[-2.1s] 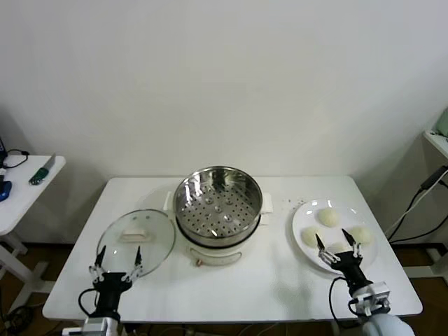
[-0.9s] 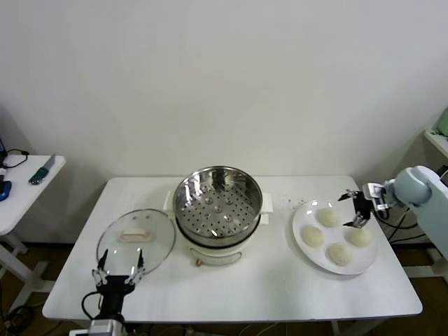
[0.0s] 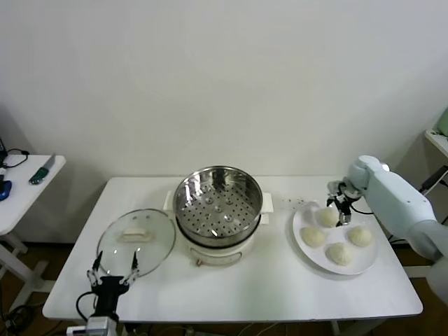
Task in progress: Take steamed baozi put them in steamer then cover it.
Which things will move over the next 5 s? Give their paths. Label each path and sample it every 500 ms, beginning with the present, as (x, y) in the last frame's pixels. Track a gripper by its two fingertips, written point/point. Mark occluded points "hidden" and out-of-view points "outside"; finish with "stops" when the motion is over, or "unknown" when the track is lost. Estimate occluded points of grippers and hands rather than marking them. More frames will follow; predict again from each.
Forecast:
white baozi: (329, 217) (327, 216) (318, 199) (305, 175) (250, 157) (218, 175) (219, 181) (219, 187) (219, 192) stops
robot's left gripper: (101, 250)/(134, 250) (99, 252)/(132, 253) (97, 256)/(130, 256) (99, 258)/(131, 259) (97, 260)/(130, 261) (94, 264)/(128, 264) (93, 266)/(126, 266) (91, 267)/(125, 266) (92, 265)/(126, 264) (91, 264)/(125, 264) (87, 269)/(122, 268)
robot's right gripper: (330, 207)/(338, 228) (326, 208)/(334, 228) (327, 205)/(334, 222) (298, 166)/(311, 181) (240, 153)/(259, 162) (210, 177)/(231, 178) (211, 192)/(233, 191) (211, 189)/(236, 189) (230, 162)/(254, 172) (290, 174)/(302, 196) (316, 209)/(323, 232)

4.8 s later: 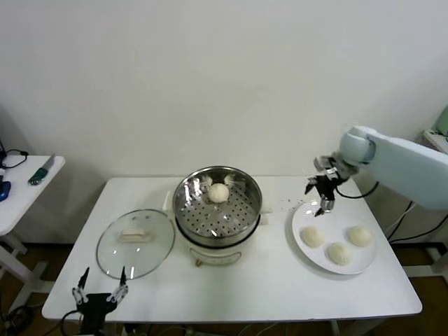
white baozi: (313, 237) (312, 236) (312, 236) (305, 217) (293, 186) (257, 173) (212, 179) (195, 204) (200, 213) stops
robot's left gripper: (88, 267)/(122, 266) (88, 270)/(122, 268) (87, 269)/(122, 268) (86, 270)/(121, 268) (91, 270)/(126, 268) (103, 268)/(137, 267) (106, 264)/(140, 263) (105, 265)/(139, 263) (104, 267)/(138, 265) (103, 266)/(137, 264) (99, 268)/(133, 267)
robot's right gripper: (309, 196)/(317, 218) (316, 220)/(323, 242) (314, 228)/(320, 248) (315, 227)/(319, 244) (305, 186)/(308, 202) (258, 153)/(259, 171) (213, 174)/(214, 192) (199, 197)/(201, 214) (204, 201)/(207, 222) (220, 180)/(226, 202) (286, 180)/(295, 203)

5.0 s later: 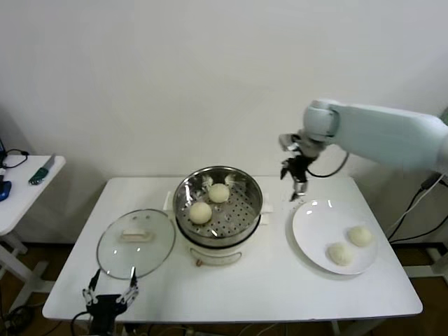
white baozi: (339, 253) (339, 253) (339, 253) (339, 253) (333, 240) (303, 204) (257, 184) (229, 205) (223, 221) stops
robot's left gripper: (99, 268)/(133, 267) (96, 275)/(131, 273) (95, 278)/(130, 277) (94, 280)/(129, 279) (96, 281)/(131, 279) (97, 281)/(132, 280) (101, 278)/(136, 277) (96, 274)/(131, 272) (94, 273)/(129, 271) (92, 275)/(127, 273) (93, 275)/(128, 274)
robot's right gripper: (286, 180)/(295, 203) (331, 218)/(342, 241) (338, 240)/(349, 264) (340, 246)/(350, 267) (335, 240)/(346, 259) (303, 191)/(319, 206) (245, 177)/(267, 184) (219, 206)/(241, 204) (215, 226)/(238, 221) (213, 219)/(240, 214) (237, 179)/(262, 188)

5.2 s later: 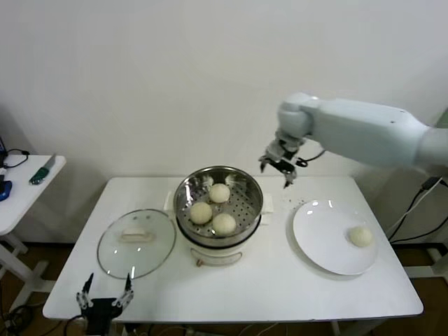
white baozi: (360, 236) (360, 236) (360, 236) (360, 236) (358, 236) (341, 214) (316, 190) (266, 167) (246, 184) (239, 197) (242, 205)
robot's left gripper: (92, 272)/(127, 271) (87, 267)/(123, 266) (88, 267)/(123, 266) (87, 267)/(122, 266) (89, 267)/(124, 266) (90, 268)/(125, 266) (103, 266)/(138, 266) (112, 264)/(146, 266) (113, 262)/(146, 265) stops
robot's right gripper: (265, 173)/(286, 189) (327, 195)/(340, 217) (354, 217)/(365, 239) (358, 224)/(368, 246) (358, 227)/(367, 247) (356, 222)/(363, 240) (319, 181)/(323, 198) (262, 156)/(264, 174) (237, 174)/(239, 191) (243, 191)/(246, 208) (242, 191)/(247, 212)

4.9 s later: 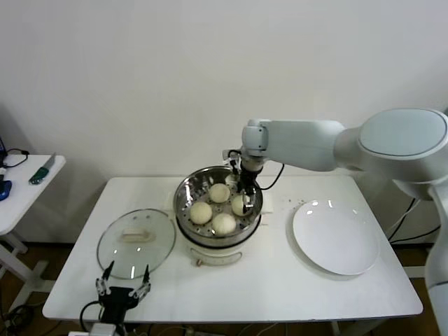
glass lid with white handle: (136, 243) (136, 243) (136, 243) (136, 243) (136, 243) (136, 243) (136, 243) (136, 243) (134, 242) (126, 238) (118, 233)
robot's left gripper: (113, 260)/(146, 263) (108, 258)/(141, 261) (104, 249)/(139, 253) (98, 241)/(134, 247) (108, 227)/(133, 242) (128, 228)/(135, 247) (132, 218)/(134, 237) (130, 214)/(131, 232) (132, 210)/(134, 228) (134, 214)/(135, 223) (131, 216)/(131, 217)
robot's right gripper: (242, 192)/(247, 213) (245, 179)/(250, 200) (244, 149)/(241, 172) (272, 136)/(256, 154) (315, 153)/(292, 163) (349, 193)/(323, 198) (358, 214)/(331, 217) (359, 222)/(331, 224) (357, 230)/(329, 232) stops

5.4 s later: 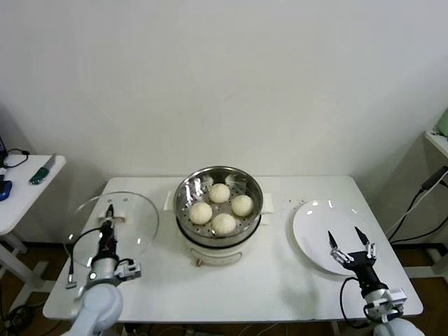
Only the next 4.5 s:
glass lid with white handle: (111, 230) (112, 206) (142, 195) (186, 192) (212, 195) (216, 199) stops
robot's left gripper: (112, 205)/(113, 206) (105, 180)/(106, 182) (138, 165)/(138, 167) (184, 164)/(185, 166) (211, 167)/(211, 169) (217, 171)/(217, 173) (216, 174)/(216, 176) (216, 175)/(216, 177) (213, 175)/(213, 181) (206, 171)/(211, 190)
robot's right gripper: (356, 228)/(328, 232) (351, 218)/(324, 223) (347, 211)/(321, 216) (351, 213)/(325, 217) (357, 218)/(331, 222) (355, 222)/(329, 225) (355, 223)/(329, 226) stops

